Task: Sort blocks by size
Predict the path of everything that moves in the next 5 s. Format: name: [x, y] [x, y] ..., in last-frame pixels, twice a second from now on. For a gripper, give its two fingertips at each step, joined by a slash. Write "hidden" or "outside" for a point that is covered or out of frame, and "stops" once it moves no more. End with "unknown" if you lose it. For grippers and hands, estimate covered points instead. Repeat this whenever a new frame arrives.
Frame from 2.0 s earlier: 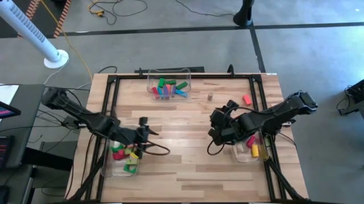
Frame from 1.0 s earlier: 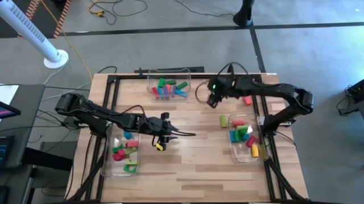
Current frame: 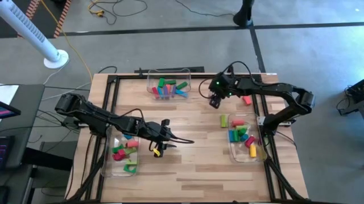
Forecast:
tan wooden cylinder: [210, 96] hidden hidden hidden hidden [201, 110] [193, 122] [185, 134] stops
robot's left gripper: [178, 140]/[176, 146] [178, 139]/[177, 146] [178, 139]/[176, 146] [178, 139]/[176, 146] [178, 139]/[177, 146] [181, 135]/[180, 142] [185, 126]/[185, 133] [186, 130]/[185, 137] [185, 132]/[185, 137] stops
robot's right gripper: [210, 98]/[214, 91] [206, 97]/[210, 90] [205, 101]/[209, 94] [207, 99]/[210, 94] [208, 98]/[210, 94] [200, 116]/[201, 110] [195, 135]/[195, 128] [186, 138]/[186, 131] [184, 139]/[184, 132] [187, 143]/[188, 132] [186, 143]/[187, 132]

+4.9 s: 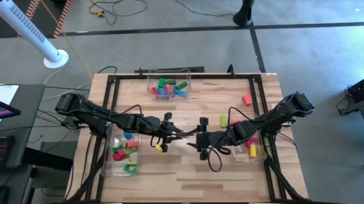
robot's left gripper: [183, 133]/[182, 138] [182, 132]/[181, 137] [182, 134]/[181, 139] [181, 134]/[181, 139] [181, 134]/[181, 139] [181, 134]/[180, 139] [182, 130]/[181, 140] [180, 131]/[179, 141] [179, 133]/[177, 144] stops
robot's right gripper: [187, 144]/[187, 133] [185, 143]/[185, 132] [187, 139]/[188, 128] [183, 140]/[183, 129] [181, 140]/[182, 129] [181, 139]/[182, 132] [188, 141]/[188, 134] [214, 139]/[216, 132] [236, 143]/[239, 137] [243, 141]/[246, 135] [244, 145]/[248, 137]

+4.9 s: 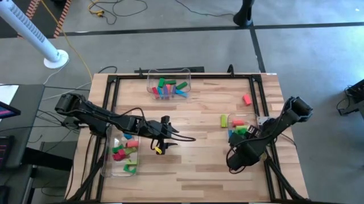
clear bin of cylinder blocks: [245, 138] [245, 140] [245, 144] [246, 148] stops
robot's left gripper: [179, 133]/[177, 144] [179, 133]/[177, 144] [179, 133]/[178, 144] [179, 133]/[178, 144] [179, 133]/[178, 144] [178, 134]/[176, 145] [177, 137]/[174, 148] [173, 139]/[170, 150] stops
robot's right gripper: [243, 144]/[247, 136] [242, 161]/[246, 153] [245, 172]/[248, 163] [241, 160]/[244, 151] [229, 126]/[232, 118] [234, 92]/[240, 86] [243, 100]/[249, 96] [240, 99]/[248, 95] [239, 100]/[247, 97] [238, 103]/[246, 100] [229, 108]/[236, 104]

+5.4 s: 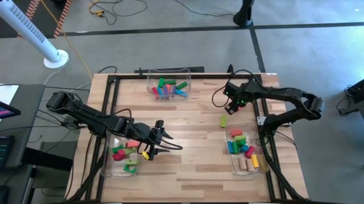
red rectangular block: [241, 104] [234, 103] [233, 104] [224, 106] [214, 108] [201, 117] [186, 128] [177, 133] [176, 132] [172, 131] [152, 131]
robot's left gripper: [173, 140]/[170, 151] [173, 140]/[170, 151] [172, 140]/[169, 151] [173, 139]/[170, 150] [174, 131]/[172, 142] [177, 124]/[177, 135] [179, 124]/[179, 135] [179, 127]/[178, 138] [178, 129]/[178, 135] [176, 129]/[176, 134] [158, 130]/[157, 136]
robot's right gripper: [233, 107]/[240, 102] [235, 109]/[242, 104] [234, 109]/[240, 104] [234, 109]/[237, 106] [224, 110]/[227, 106] [204, 121]/[205, 115] [188, 136]/[188, 129] [178, 138]/[178, 131] [178, 137]/[179, 130] [180, 139]/[181, 129] [184, 141]/[185, 129]

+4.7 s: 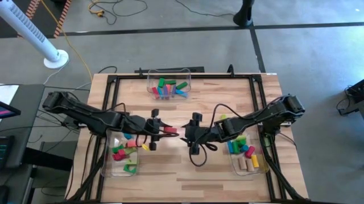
red rectangular block: [170, 130] [141, 132] [122, 142] [121, 160] [121, 161] [119, 158] stops
robot's left gripper: [173, 128]/[172, 134] [143, 130]/[143, 136] [121, 136]/[122, 140] [115, 149]/[116, 155] [121, 149]/[122, 156] [138, 129]/[140, 137] [153, 122]/[154, 130] [158, 121]/[160, 129] [164, 123]/[164, 131] [169, 124]/[169, 132] [169, 124]/[169, 132]
robot's right gripper: [181, 140]/[182, 128] [187, 142]/[188, 130] [190, 145]/[191, 133] [191, 143]/[193, 131] [194, 134]/[197, 123] [205, 118]/[209, 109] [217, 109]/[223, 101] [222, 113]/[229, 107] [222, 119]/[229, 115] [219, 123]/[227, 119] [222, 127]/[229, 122]

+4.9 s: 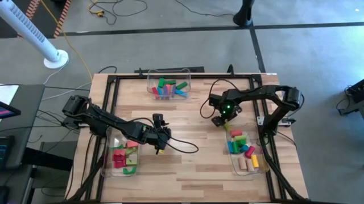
lime green block: [226, 125] [220, 124] [214, 122] hidden [193, 121] [191, 120] [187, 120] [178, 120] [172, 121] [169, 121] [168, 118]
robot's left gripper: [169, 124]/[169, 132] [170, 127]/[170, 134] [174, 126]/[174, 134] [176, 120]/[177, 128] [184, 122]/[184, 131] [183, 117]/[182, 125] [169, 111]/[169, 120] [163, 114]/[162, 123] [169, 116]/[168, 125] [173, 117]/[172, 126] [173, 116]/[172, 125]
robot's right gripper: [221, 126]/[228, 122] [223, 125]/[227, 123] [211, 121]/[214, 119] [200, 124]/[202, 121] [194, 125]/[195, 122] [190, 126]/[191, 122] [186, 123]/[187, 118] [177, 125]/[177, 119] [171, 125]/[171, 119] [168, 125]/[168, 119] [166, 122]/[166, 115]

